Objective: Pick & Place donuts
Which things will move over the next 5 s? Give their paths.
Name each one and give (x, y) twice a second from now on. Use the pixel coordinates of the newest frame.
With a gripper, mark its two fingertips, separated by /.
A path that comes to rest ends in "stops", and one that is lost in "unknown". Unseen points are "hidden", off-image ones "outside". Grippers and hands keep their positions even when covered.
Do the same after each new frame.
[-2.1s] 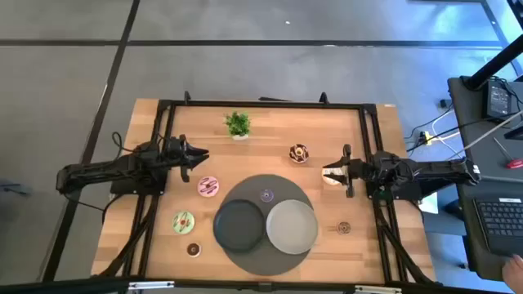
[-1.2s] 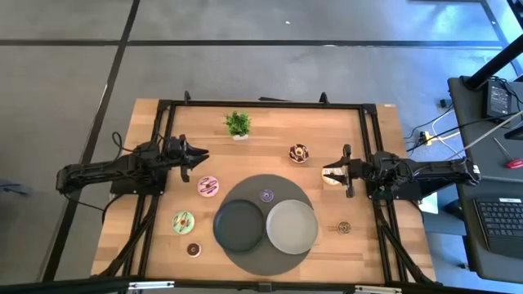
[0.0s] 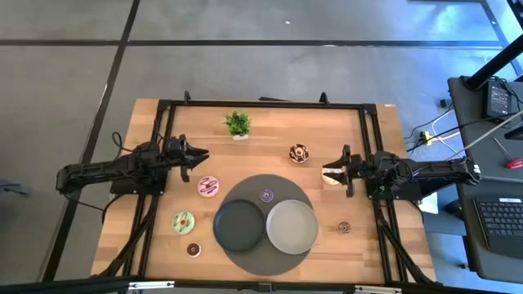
white iced donut: (332, 175) (332, 175) (332, 175) (332, 176) (333, 178) (333, 180) (333, 180) (331, 178) (310, 192) (300, 202) (294, 209)
robot's right gripper: (323, 173)/(323, 167) (322, 156)/(325, 151) (328, 170)/(334, 167) (330, 171)/(334, 169) (333, 173)/(341, 168) (337, 177)/(345, 172) (337, 177)/(341, 174) (338, 175)/(339, 174) (313, 186)/(314, 185) (298, 209)/(299, 208) (297, 210)/(298, 209)

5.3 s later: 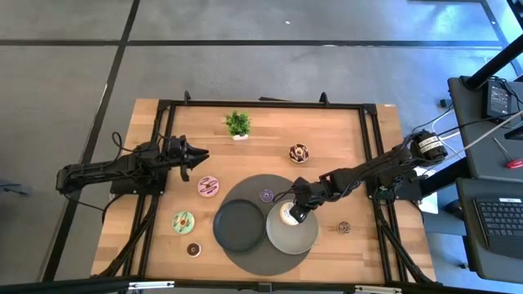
small purple donut: (266, 195) (266, 195) (266, 195) (266, 195) (266, 195) (266, 195) (266, 195) (266, 195) (265, 196) (258, 199) (246, 205)
robot's left gripper: (209, 153)/(209, 156) (209, 153)/(209, 156) (209, 155)/(208, 158) (226, 165)/(226, 169) (265, 178)/(265, 183) (265, 191)/(265, 195) (266, 189)/(267, 193) (265, 190)/(266, 195) (265, 191)/(265, 197) (265, 193)/(265, 195) (263, 191)/(263, 192)
robot's right gripper: (295, 210)/(296, 209) (294, 212)/(297, 208) (297, 207)/(301, 202) (307, 190)/(310, 185) (310, 187)/(314, 181) stops

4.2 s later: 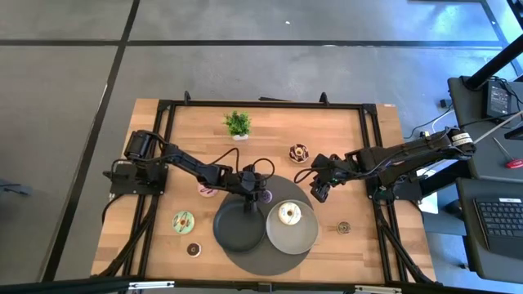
small purple donut: (265, 196) (253, 202) (241, 207) (238, 212) (238, 218) stops
robot's left gripper: (265, 192)/(265, 196) (266, 191)/(266, 192) (245, 202)/(245, 202) (237, 215)/(237, 216) (238, 216)/(238, 217) (238, 216)/(238, 217) (239, 216)/(239, 218) (239, 212)/(239, 217) (246, 196)/(246, 201) (249, 187)/(251, 192) (249, 186)/(251, 190)
robot's right gripper: (311, 185)/(314, 179) (311, 185)/(314, 179) (310, 185)/(314, 179) (307, 182)/(311, 177) (307, 182)/(311, 177) (307, 182)/(311, 177) (307, 182)/(311, 177) (306, 182)/(309, 177) (309, 159)/(314, 155) (305, 154)/(310, 151) (302, 155)/(309, 150)

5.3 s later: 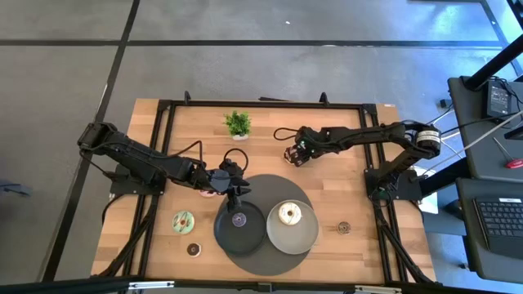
chocolate patterned donut: (293, 156) (292, 156) (292, 156) (291, 157) (290, 187) (299, 221) (303, 231) stops
robot's left gripper: (249, 185)/(251, 190) (249, 184)/(251, 189) (249, 184)/(251, 189) (249, 184)/(251, 189) (250, 183)/(251, 188) (250, 181)/(251, 187) (250, 181)/(251, 187) (250, 181)/(251, 187) (250, 181)/(251, 187) (229, 191)/(231, 196) (207, 189)/(211, 192)
robot's right gripper: (300, 156)/(307, 152) (294, 154)/(301, 151) (295, 155)/(301, 152) (297, 155)/(298, 154) (293, 180)/(294, 179) (305, 222)/(306, 221) (308, 228)/(309, 227) (309, 229)/(310, 227) (308, 231)/(312, 225) (304, 206)/(308, 200) (301, 178)/(305, 172)

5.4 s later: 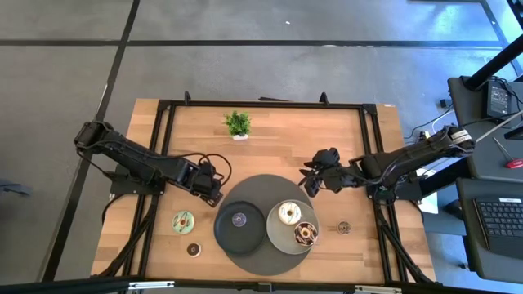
pink iced donut: hidden (208, 186) (208, 186) (217, 181) (232, 172) (243, 166) (252, 160) stops
robot's left gripper: (206, 190)/(210, 193) (202, 182)/(210, 186) (197, 184)/(205, 186) (200, 186)/(205, 187) (227, 171)/(228, 171) (247, 157)/(248, 158) (247, 158)/(248, 158) stops
robot's right gripper: (300, 171)/(304, 165) (300, 169)/(304, 164) (300, 170)/(304, 165) (300, 170)/(304, 165) (285, 173)/(288, 167) (266, 182)/(268, 172) (265, 184)/(268, 170) (264, 177)/(270, 163) (255, 177)/(261, 163) (256, 168)/(263, 155) (258, 163)/(264, 155)

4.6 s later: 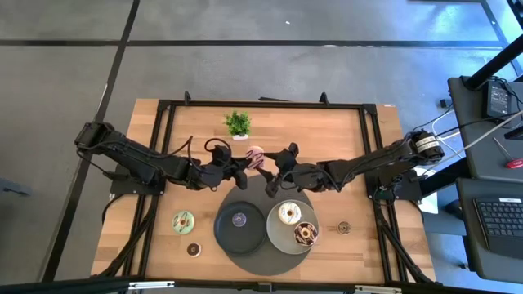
pink iced donut: (255, 158) (255, 158) (256, 165) (257, 171) (262, 189) (280, 223) (281, 232) stops
robot's left gripper: (251, 160)/(251, 160) (251, 160)/(251, 160) (252, 159)/(253, 160) (248, 160)/(252, 165) (234, 154)/(238, 160) (233, 156)/(237, 162) (234, 161)/(237, 166) (234, 162)/(237, 168) (234, 162)/(237, 168) (214, 179)/(218, 185) (182, 202)/(187, 207)
robot's right gripper: (256, 166)/(264, 154) (259, 163)/(263, 156) (261, 160)/(262, 158) (262, 159)/(262, 158) (267, 187)/(268, 186) (286, 218)/(286, 216) (285, 229)/(285, 228) (287, 232)/(287, 231) (288, 233)/(288, 225) (299, 205)/(301, 197) (294, 196)/(296, 188)

